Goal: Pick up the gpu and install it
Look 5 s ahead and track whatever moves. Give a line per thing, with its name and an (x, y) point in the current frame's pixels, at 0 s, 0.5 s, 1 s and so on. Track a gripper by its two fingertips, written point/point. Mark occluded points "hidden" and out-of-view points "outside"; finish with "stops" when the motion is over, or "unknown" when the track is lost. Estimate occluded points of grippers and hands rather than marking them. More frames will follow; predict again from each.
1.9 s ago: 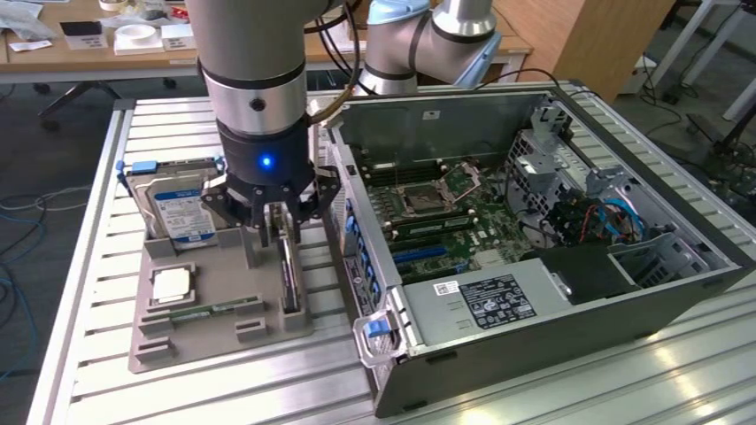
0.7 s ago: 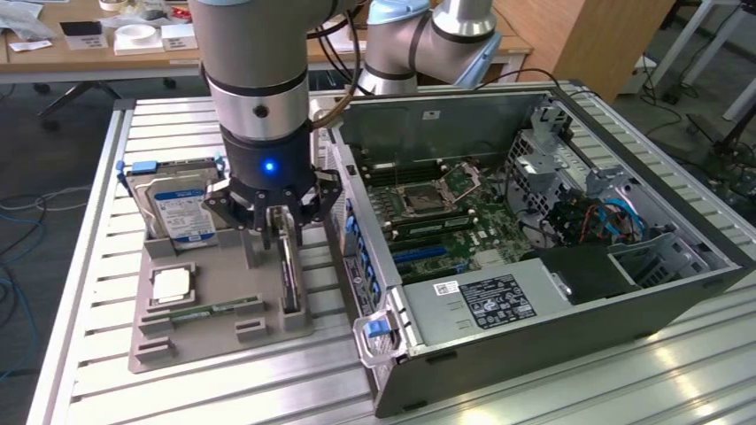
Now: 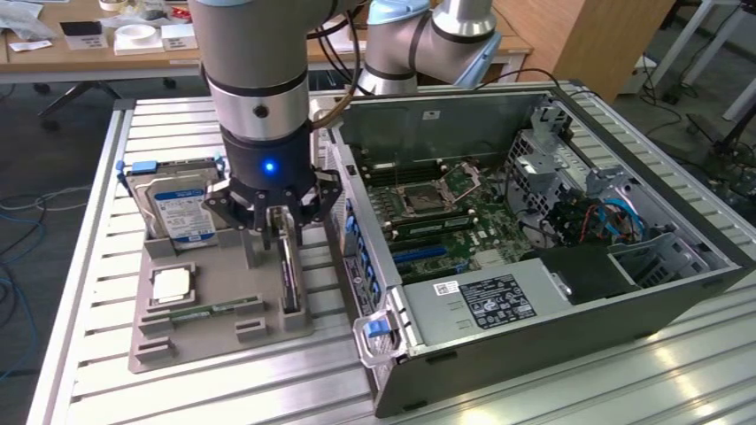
gripper: (299, 239)/(270, 242) (299, 241)/(270, 245) (299, 242)/(271, 246) (299, 244)/(271, 247) (299, 247)/(272, 251) (299, 250)/(272, 253) stops

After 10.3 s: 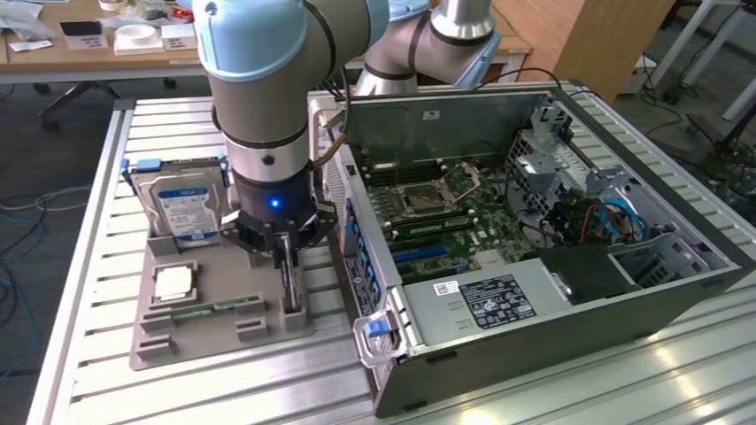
slim graphics card: (287, 267) (287, 267) (287, 266) (286, 264) (286, 262) (286, 260) (286, 259) (286, 256) (285, 248) (283, 238) (283, 229)
gripper: (294, 259)/(281, 261) (294, 259)/(281, 261) (294, 259)/(281, 261) (294, 257)/(280, 259) (294, 253)/(280, 254) (293, 251)/(280, 253) (293, 251)/(280, 253) (293, 248)/(279, 250) (292, 240)/(278, 241) (291, 230)/(277, 231) (291, 221)/(276, 223)

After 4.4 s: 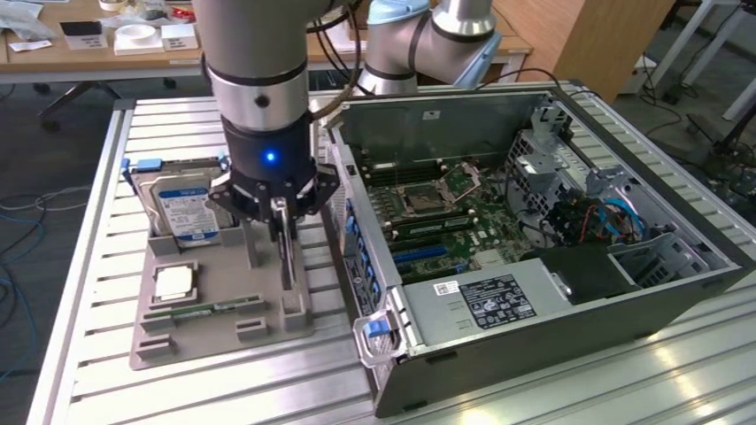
slim graphics card: (283, 240) (283, 231) (282, 223) (281, 216) (281, 210) (279, 201) (279, 191) (278, 180) (277, 172) (276, 165) (276, 157)
gripper: (292, 232)/(277, 233) (291, 223)/(276, 225) (290, 216)/(275, 218) (290, 210)/(274, 212) (289, 205)/(274, 207) (289, 198)/(273, 199) (288, 188)/(271, 189) (287, 178)/(270, 179) (286, 169)/(269, 171) (285, 162)/(268, 163) (285, 156)/(267, 157)

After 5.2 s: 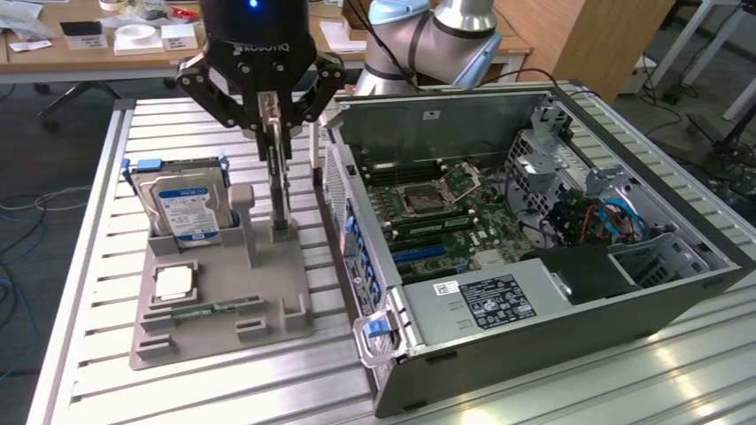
slim graphics card: (275, 155) (275, 155) (275, 153) (275, 152) (275, 152) (280, 150) (285, 149) (292, 147) (300, 147) (307, 146) (314, 145)
gripper: (285, 155)/(267, 156) (285, 155)/(267, 156) (285, 153)/(267, 154) (285, 152)/(266, 154) (285, 152)/(267, 154) (289, 152)/(271, 153) (294, 151)/(276, 153) (302, 151)/(284, 152) (308, 150)/(291, 151) (314, 149)/(296, 150) (319, 147)/(302, 149)

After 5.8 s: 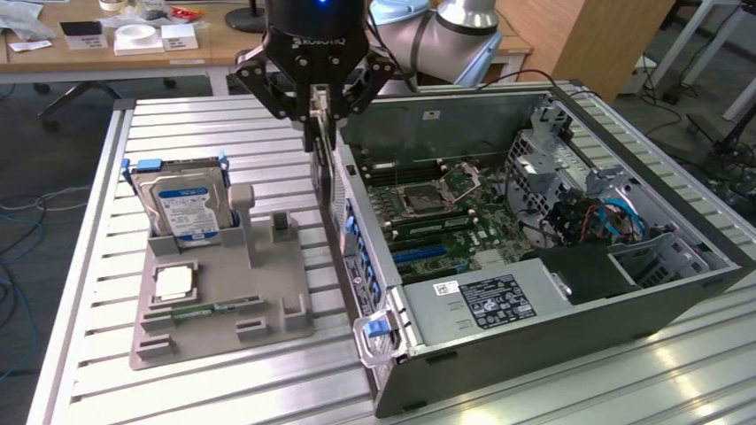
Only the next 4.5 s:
slim graphics card: (324, 144) (332, 143) (340, 141) (351, 141) (362, 140) (373, 139) (385, 138) (397, 137) (410, 135) (421, 135)
gripper: (328, 146)/(311, 147) (336, 144)/(319, 146) (345, 143)/(328, 144) (355, 141)/(339, 142) (365, 140)/(349, 141) (375, 138)/(359, 139) (386, 136)/(371, 137) (399, 135)/(384, 136) (412, 133)/(397, 134) (424, 132)/(409, 133)

